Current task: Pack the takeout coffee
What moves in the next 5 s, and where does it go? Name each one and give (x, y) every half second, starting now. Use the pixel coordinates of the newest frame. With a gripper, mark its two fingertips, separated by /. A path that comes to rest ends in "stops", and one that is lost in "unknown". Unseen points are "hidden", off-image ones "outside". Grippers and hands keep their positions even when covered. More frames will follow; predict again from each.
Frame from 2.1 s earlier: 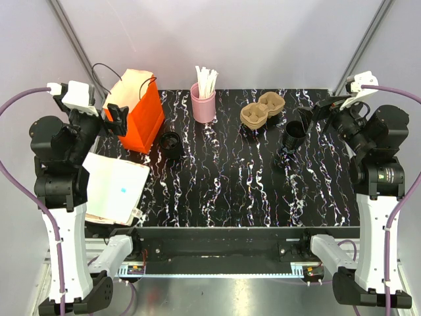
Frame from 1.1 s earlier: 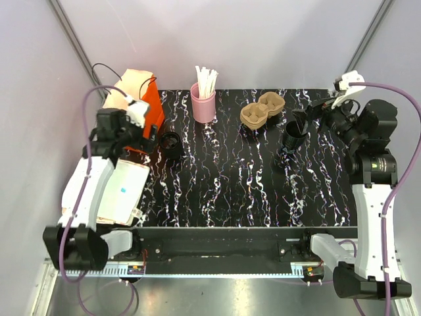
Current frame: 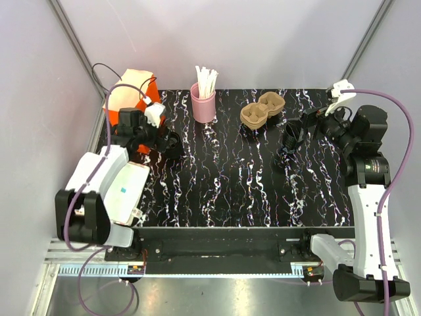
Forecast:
orange paper bag: (136, 111) (136, 111) (136, 111) (136, 111) (136, 111) (134, 106) (134, 82) (167, 94) (200, 125) (212, 147) (210, 149)
robot's left gripper: (151, 132)/(169, 142) (129, 98)/(153, 113) (128, 89)/(150, 102) (131, 92)/(148, 102) (139, 100)/(144, 104) (141, 100)/(141, 100) (132, 79)/(132, 79) (166, 94)/(166, 94) (208, 132)/(208, 132) (215, 145)/(215, 145) (215, 145)/(218, 148)
robot's right gripper: (289, 120)/(312, 110) (289, 120)/(311, 111) (289, 121)/(311, 111) (289, 121)/(311, 111) (288, 121)/(311, 112) (288, 121)/(311, 112) (288, 121)/(311, 112) (293, 104)/(316, 95) (289, 75)/(310, 68) (276, 78)/(292, 70) (254, 98)/(268, 89)

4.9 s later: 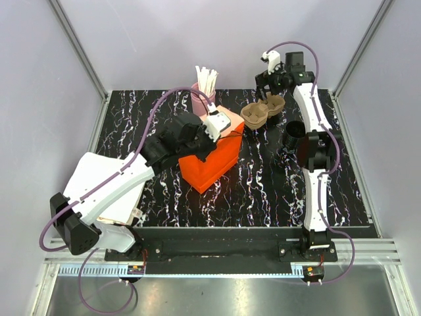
brown pulp cup carrier: (262, 109) (262, 109) (262, 109) (262, 109) (262, 109) (262, 109) (262, 109) (263, 108) (264, 105) (264, 100) (260, 106)
robot's left gripper: (216, 146)/(216, 147) (210, 137)/(223, 153) (195, 120)/(213, 141) stops
robot's right gripper: (256, 96)/(270, 86) (256, 100)/(269, 92) (257, 108)/(268, 101) (258, 111)/(267, 104) (259, 110)/(266, 104) (259, 110)/(266, 105) (260, 109)/(265, 105) (260, 109)/(265, 106) (263, 105)/(268, 101) (261, 101)/(267, 97) (254, 112)/(262, 106)

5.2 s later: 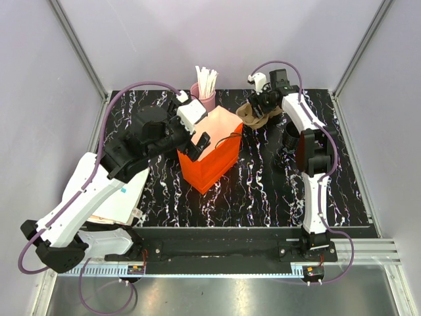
brown pulp cup carrier: (258, 109) (261, 94) (264, 80) (244, 88) (218, 102) (215, 118) (212, 125) (209, 134) (208, 140) (207, 145) (206, 148)
robot's left gripper: (192, 121)/(210, 142) (192, 123)/(210, 144) (183, 117)/(202, 137) (156, 88)/(179, 103) (170, 92)/(189, 107) (173, 91)/(190, 103) (175, 95)/(188, 103) (178, 99)/(185, 103) (178, 102)/(184, 105) stops
robot's right gripper: (253, 115)/(263, 108) (256, 112)/(263, 107) (265, 87)/(273, 82) (247, 80)/(256, 72) (221, 108)/(227, 99) (215, 124)/(221, 115) (209, 132)/(215, 123) (208, 140)/(213, 132) (207, 147)/(212, 139) (208, 149)/(213, 141) (207, 153)/(212, 146)

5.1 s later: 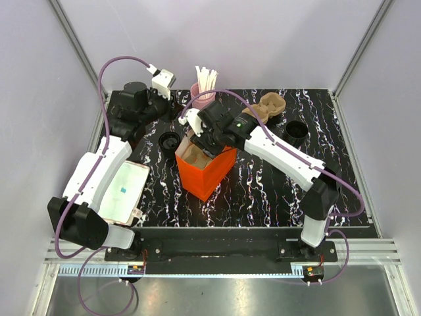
brown pulp cup carrier: (206, 148) (206, 149) (208, 157) (208, 162) (208, 166) (209, 167) (209, 167) (209, 167) (209, 167) (207, 165) (204, 160)
robot's left gripper: (178, 104)/(182, 106) (177, 105)/(183, 108) (177, 104)/(183, 107) (176, 105)/(184, 109) (177, 106)/(184, 110) (177, 106)/(185, 110) (177, 106)/(185, 110) (178, 107)/(186, 111) (182, 109)/(184, 110) (192, 104)/(192, 104) (199, 101)/(199, 101)
robot's right gripper: (207, 154)/(212, 146) (206, 156)/(212, 148) (205, 157)/(212, 146) (204, 159)/(214, 144) (202, 154)/(214, 135) (204, 145)/(217, 124) (219, 131)/(234, 107) (234, 148)/(243, 126) (236, 138)/(238, 134) (243, 124)/(244, 123) (242, 125)/(250, 112)

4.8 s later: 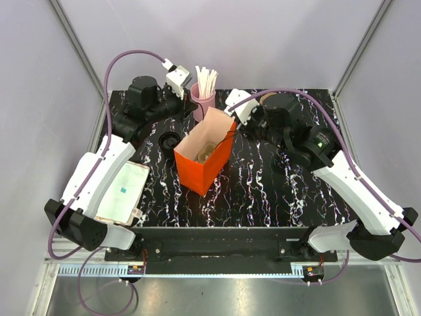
orange paper bag: (205, 151) (207, 148) (207, 145) (208, 146) (221, 142) (227, 133) (225, 122) (222, 115) (220, 113) stops
brown pulp cup carrier: (205, 161) (203, 157) (205, 159) (208, 159) (223, 155) (229, 146) (225, 135) (221, 128) (220, 128) hidden hidden
robot's left gripper: (197, 105)/(197, 105) (202, 97)/(202, 97) (205, 93)/(205, 93) (206, 92)/(206, 92) (217, 81)/(217, 81) (223, 72)/(223, 72) (227, 65)/(227, 65) (225, 53)/(235, 63) (208, 43)/(228, 58) (161, 20)/(189, 32) (135, 96)/(159, 106)
robot's right gripper: (245, 119)/(248, 116) (239, 134)/(249, 115) (235, 140)/(243, 121) (230, 126)/(230, 126) (237, 119)/(237, 119) (244, 107)/(244, 107) (239, 111)/(239, 111) (237, 112)/(238, 111) (230, 110)/(245, 93) (241, 103)/(260, 84) (280, 111)/(298, 100)

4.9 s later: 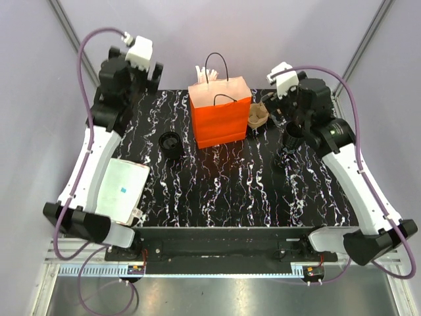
black coffee cup: (295, 136) (295, 136) (295, 136) (295, 136) (295, 136) (295, 136) (295, 136) (296, 135) (297, 134) (299, 132) (298, 127)
robot's left gripper: (126, 65)/(154, 75) (148, 125)/(169, 136) (161, 137)/(178, 148) stops
robot's right gripper: (273, 105)/(294, 92) (288, 116)/(301, 109) (287, 123)/(293, 121) (286, 132)/(291, 130) (285, 133)/(288, 132) (286, 133)/(287, 133) (287, 133)/(287, 133) (288, 132)/(288, 132) (291, 129)/(291, 129) (293, 127)/(293, 127) (295, 121)/(295, 121)

